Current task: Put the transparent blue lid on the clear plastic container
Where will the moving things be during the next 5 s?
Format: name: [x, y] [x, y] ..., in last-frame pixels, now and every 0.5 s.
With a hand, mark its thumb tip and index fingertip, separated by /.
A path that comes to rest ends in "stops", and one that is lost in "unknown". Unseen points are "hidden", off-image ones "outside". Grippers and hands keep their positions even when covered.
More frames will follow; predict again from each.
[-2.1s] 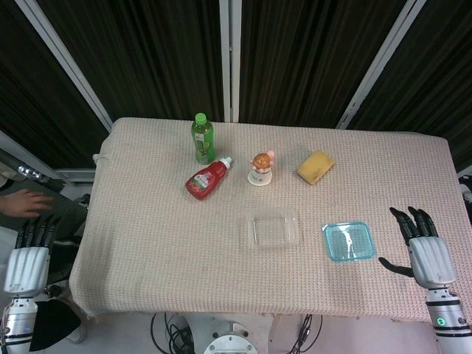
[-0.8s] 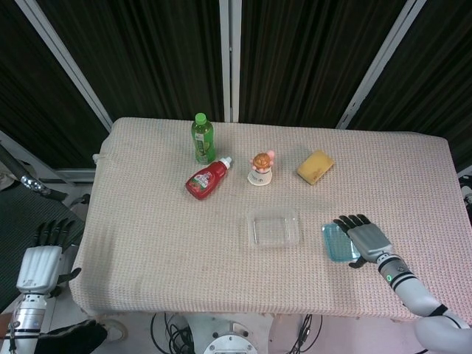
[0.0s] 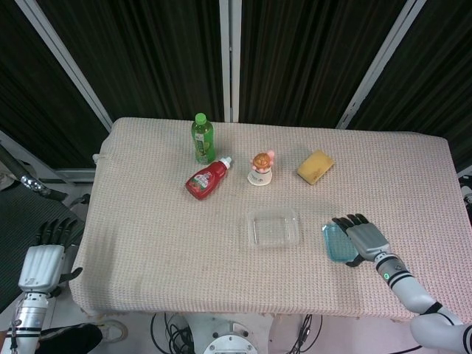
transparent blue lid: [348, 242] [355, 233] [323, 227] [290, 227] [274, 228] [273, 227] [275, 228] [275, 228] [277, 231] [279, 232] [274, 230]
right robot hand: [346, 263]/[332, 219] [350, 254]/[340, 208] [320, 250]/[307, 202] [287, 249]/[275, 201] [270, 250]/[260, 203] [268, 249]/[259, 202] [271, 249]/[261, 203] [270, 249]/[261, 203] [273, 252]/[262, 206] [274, 254]/[264, 206] [271, 251]/[259, 203]

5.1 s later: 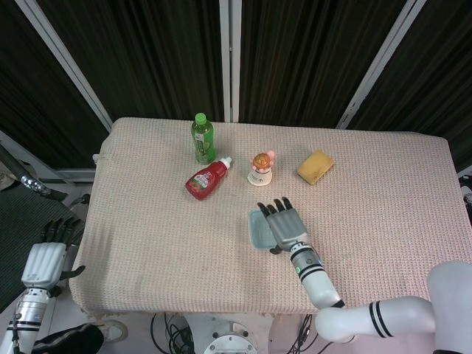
right robot hand: [270, 250]/[258, 203] [271, 251]/[257, 205] [276, 253]/[260, 208] [271, 249]/[255, 201] [263, 246]/[251, 208] [262, 243]/[251, 210] [263, 245]/[252, 209] [262, 244]/[251, 209] [261, 243]/[252, 210] [262, 243]/[252, 212] [271, 245]/[261, 207]

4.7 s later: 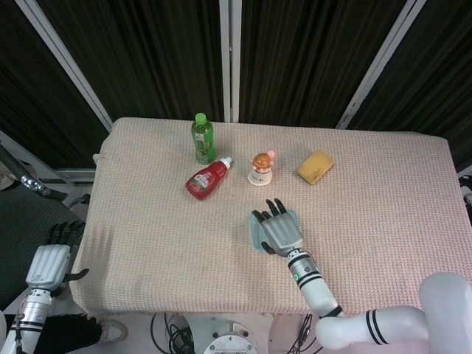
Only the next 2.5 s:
right robot hand: [262, 243]/[252, 212] [276, 247]/[265, 205] [283, 243]/[273, 204] [285, 240]/[277, 204] [285, 244]/[276, 204] [313, 244]/[312, 197]

